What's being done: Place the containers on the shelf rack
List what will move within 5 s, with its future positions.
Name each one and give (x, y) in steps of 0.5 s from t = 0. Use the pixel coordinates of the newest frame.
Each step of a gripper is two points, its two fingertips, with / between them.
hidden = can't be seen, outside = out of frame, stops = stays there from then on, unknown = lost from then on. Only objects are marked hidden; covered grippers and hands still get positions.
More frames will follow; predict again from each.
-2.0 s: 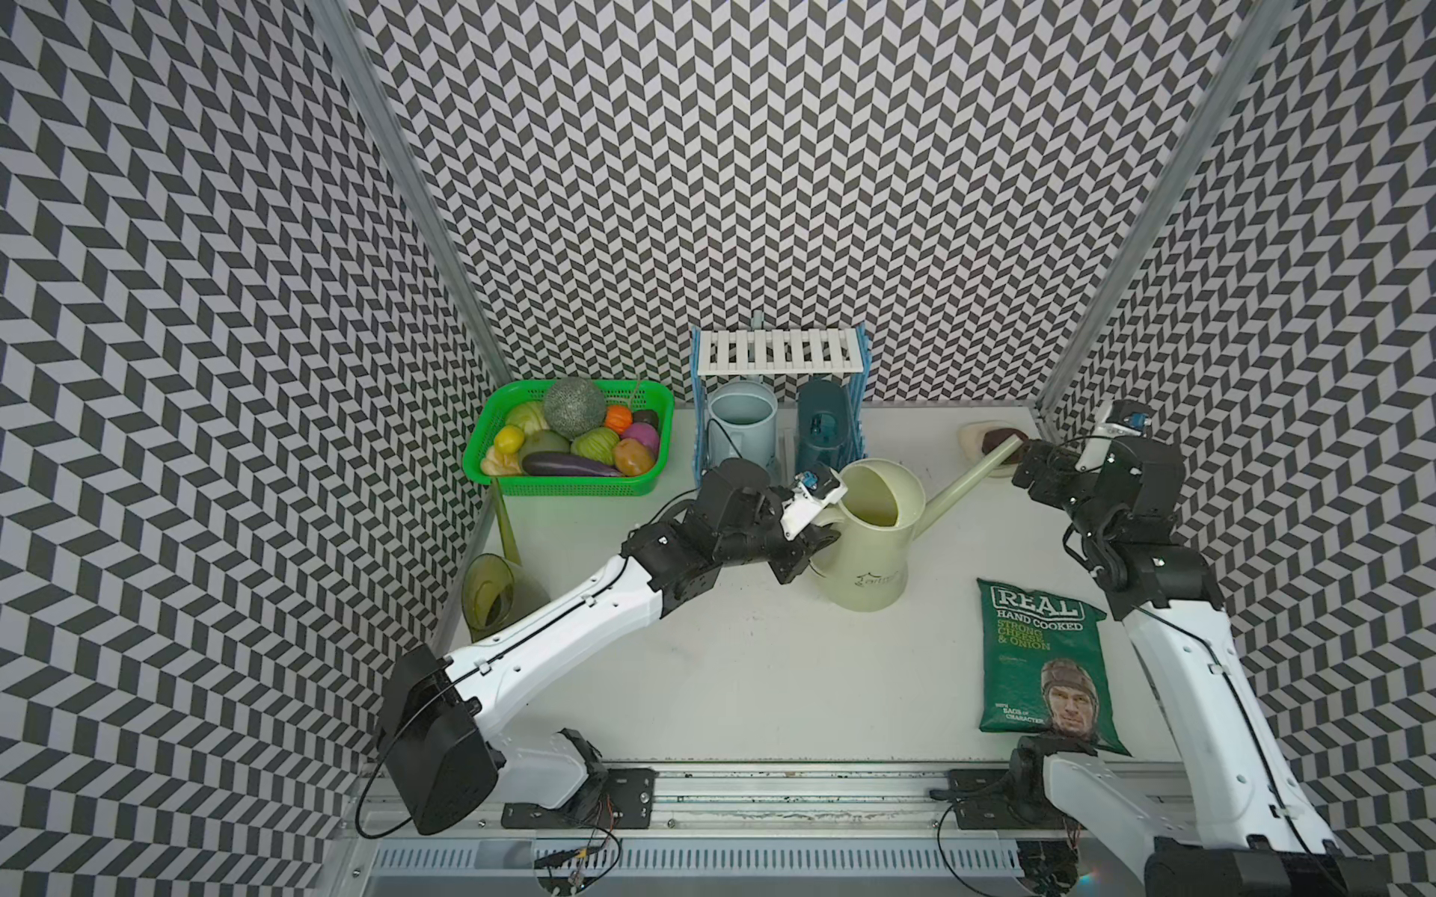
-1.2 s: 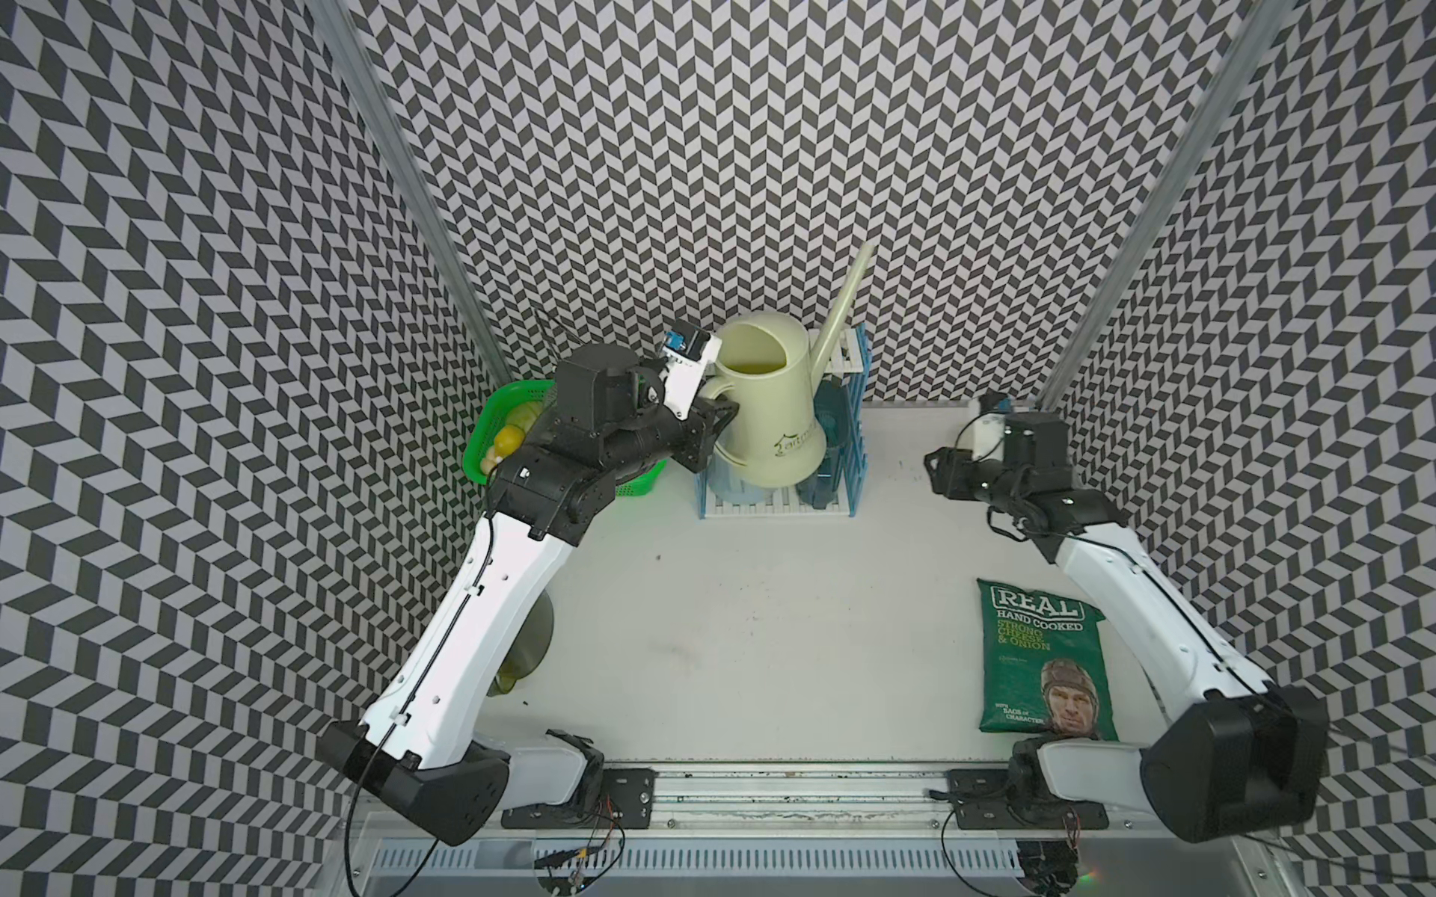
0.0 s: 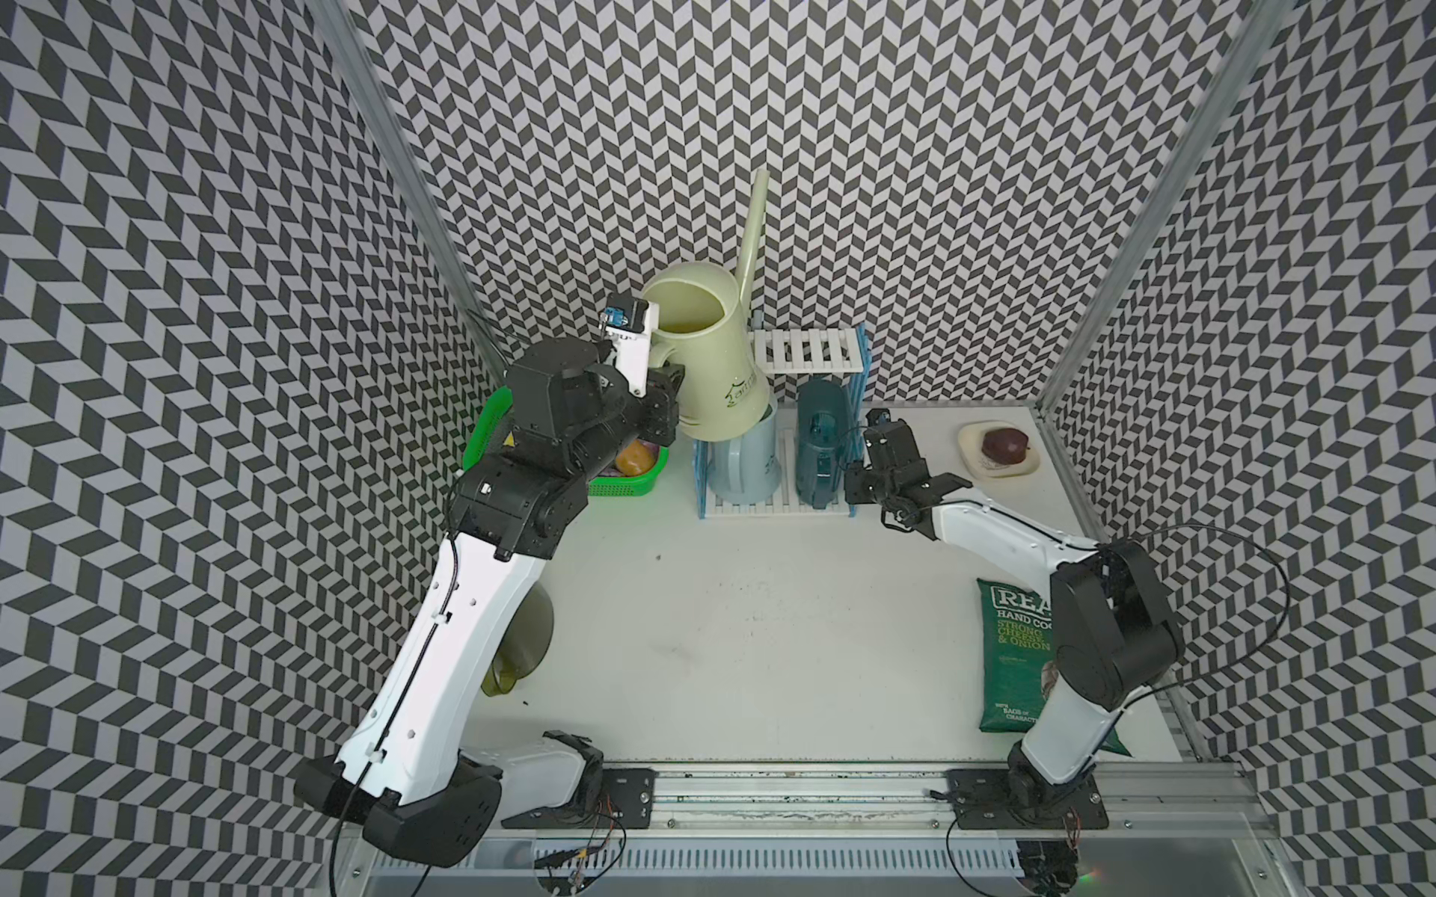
cream watering can: (707, 345) (714, 334) (726, 329) (744, 326) (754, 327) stops
blue and white shelf rack: (779, 422) (781, 426) (788, 444) (792, 456) stops
light blue watering can: (743, 440) (743, 444) (747, 465) (749, 479) stops
dark teal watering can: (821, 440) (821, 444) (830, 465) (835, 479) stops
robot's left gripper: (667, 366)/(681, 369) (675, 354)/(688, 357) (684, 338)/(697, 340) (709, 337)/(722, 339) (724, 348)/(737, 349) (720, 343)/(737, 344) (725, 351)/(752, 352) (736, 356)/(767, 357) (743, 359)/(778, 359) stops
robot's right gripper: (850, 472)/(862, 472) (855, 476)/(860, 476) (864, 499)/(869, 499) (869, 513)/(875, 513) stops

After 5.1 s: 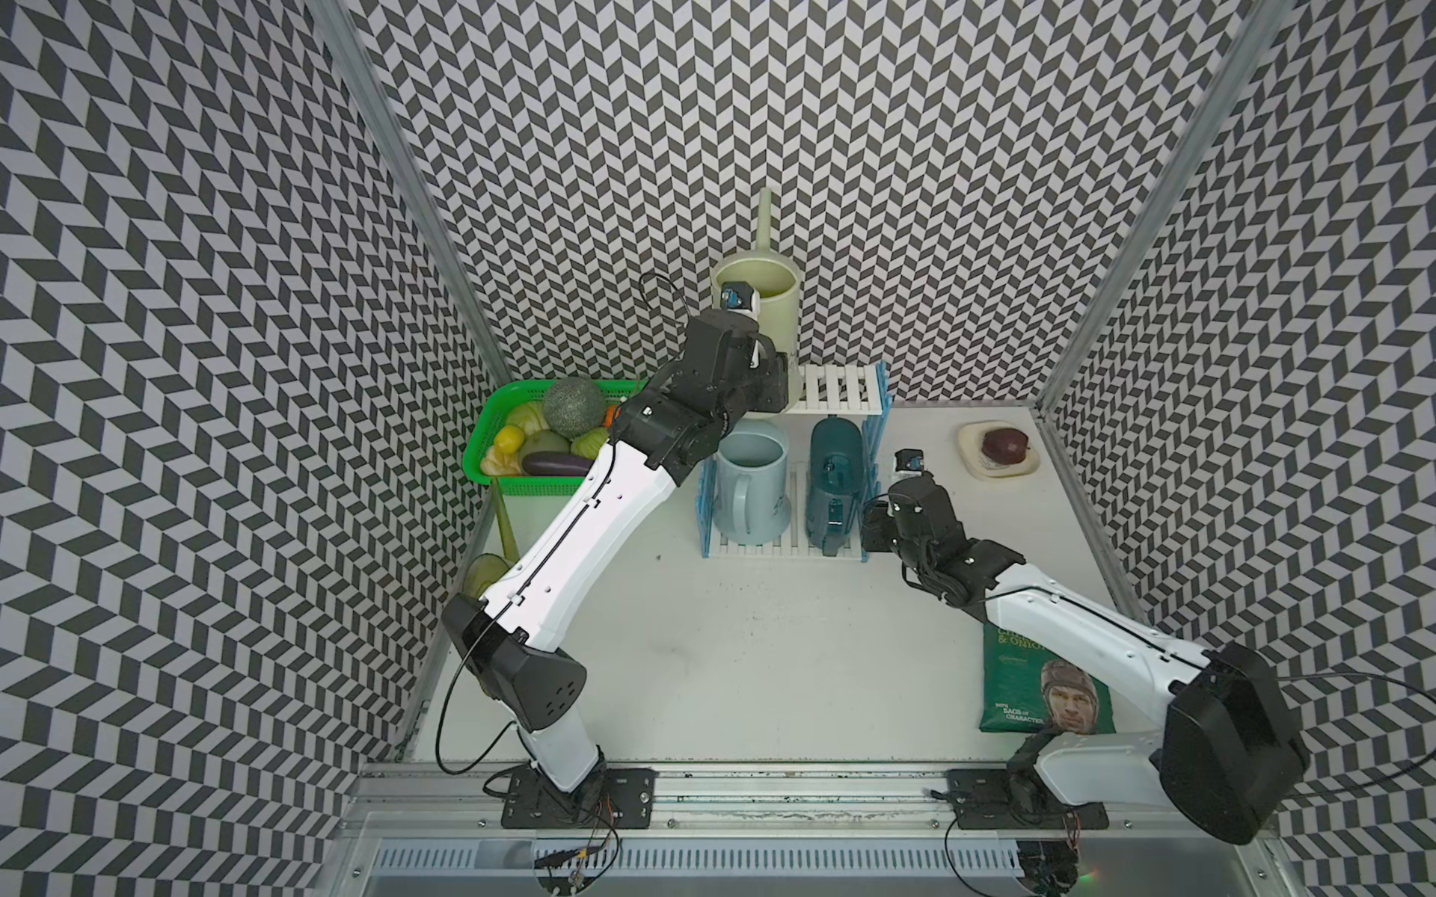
translucent olive watering can: (507, 614) (507, 614) (507, 614) (507, 614) (509, 611) (514, 604) (520, 596) (538, 577) (561, 556) (568, 558) (547, 498)
robot's left gripper: (745, 361)/(785, 362) (727, 371)/(777, 378) (661, 385)/(728, 401) (505, 461)/(576, 474) (402, 593)/(478, 592) (457, 651)/(525, 654) (484, 637)/(519, 643) (502, 614)/(523, 620) (521, 592)/(539, 597) (520, 591)/(534, 594) (492, 537)/(507, 541)
robot's right gripper: (863, 507)/(882, 507) (869, 502)/(899, 503) (872, 498)/(924, 499) (899, 476)/(962, 475) (891, 480)/(955, 476) (887, 481)/(950, 475) (886, 481)/(949, 476) (882, 484)/(944, 480) stops

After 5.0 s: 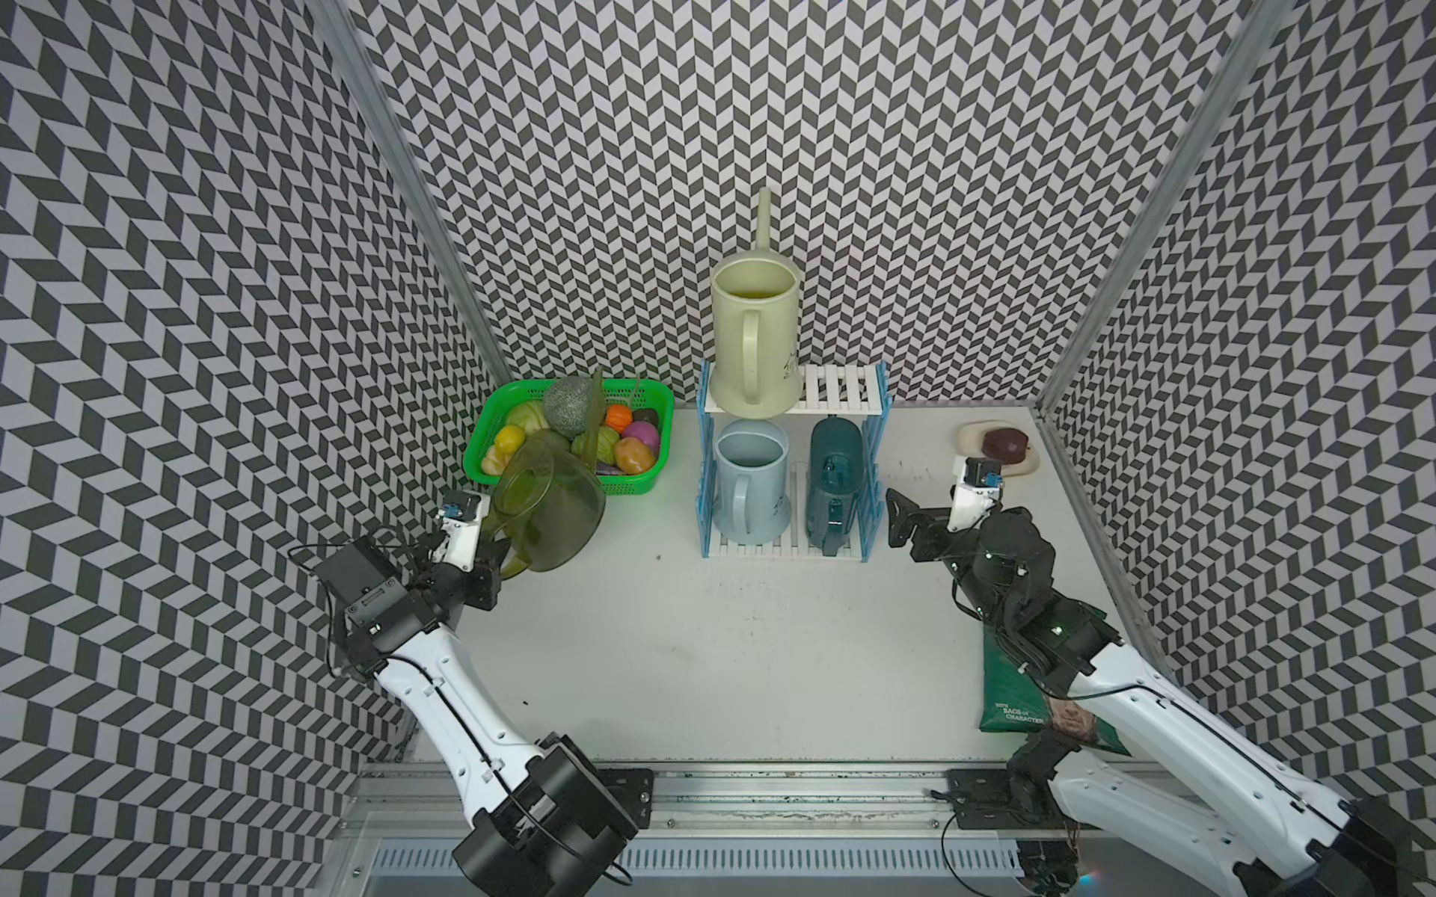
translucent olive watering can: (547, 498) (524, 408) (565, 270) (671, 247) (848, 327) (893, 353) (898, 361) (879, 352) (859, 343) stops
robot's left gripper: (492, 537)/(507, 541) (457, 455)/(475, 457) (488, 338)/(505, 341) (586, 305)/(599, 310) (767, 359)/(781, 369) (824, 390)/(838, 400) (839, 390)/(856, 397) (831, 391)/(848, 396) (820, 379)/(836, 383) stops

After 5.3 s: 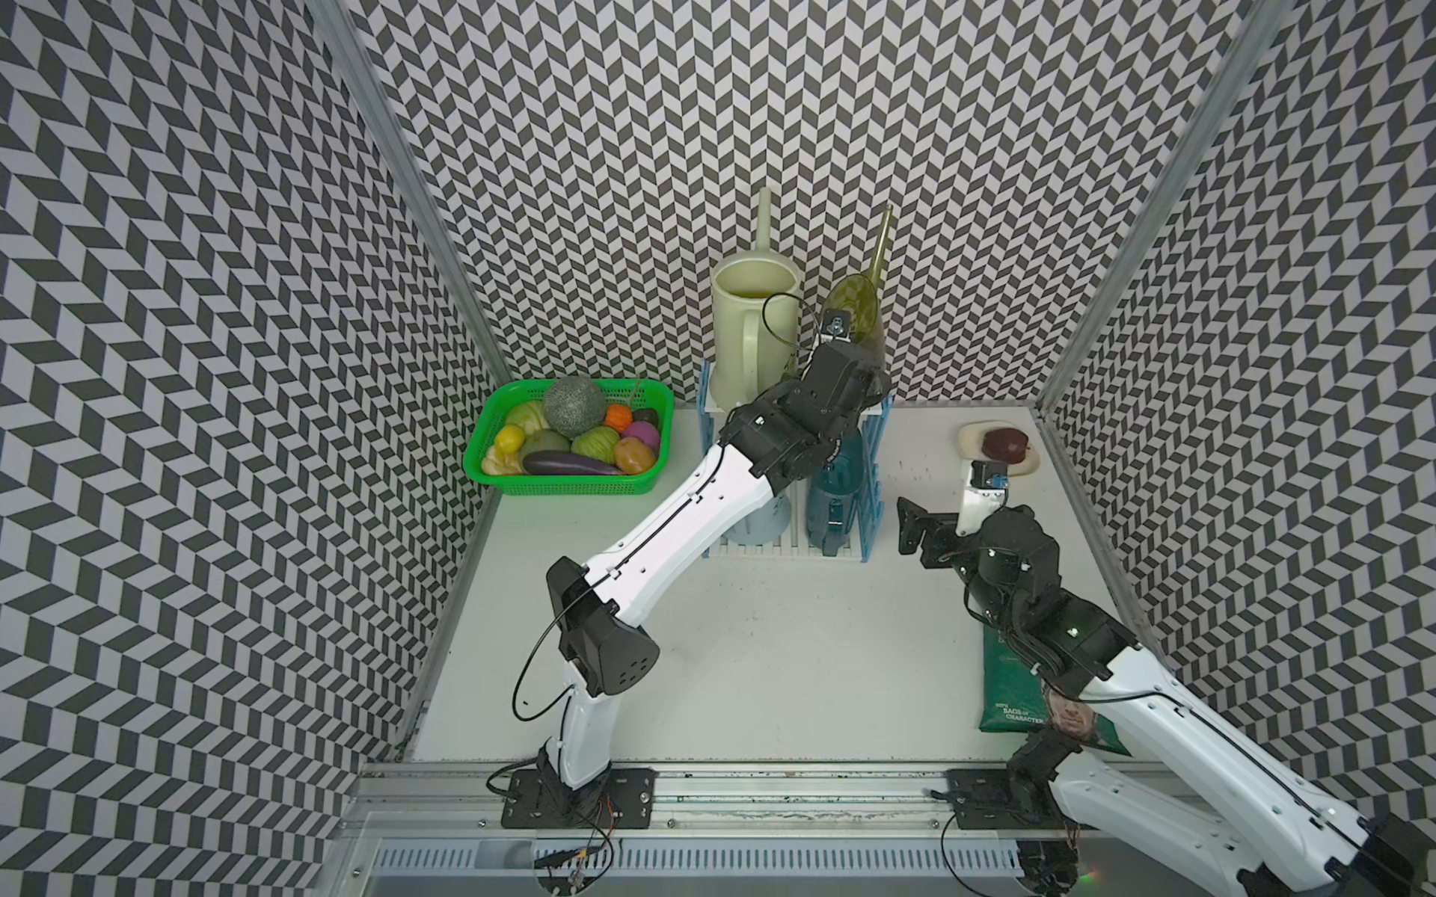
robot's left gripper: (813, 379)/(829, 381) (813, 374)/(835, 378) (823, 377)/(850, 382) (839, 385)/(870, 392) (847, 389)/(879, 397) (845, 388)/(880, 397) (836, 399)/(878, 411) (816, 402)/(863, 418) (734, 417)/(794, 447) (546, 481)/(611, 487) (577, 527)/(631, 526)
robot's right gripper: (899, 501)/(963, 499) (899, 501)/(963, 499) (899, 501)/(962, 499) (899, 501)/(962, 499) (899, 501)/(963, 499) (900, 500)/(964, 499) (901, 501)/(965, 499) (906, 500)/(970, 499) (917, 493)/(982, 495) (966, 510)/(1024, 525) (957, 524)/(1014, 532)

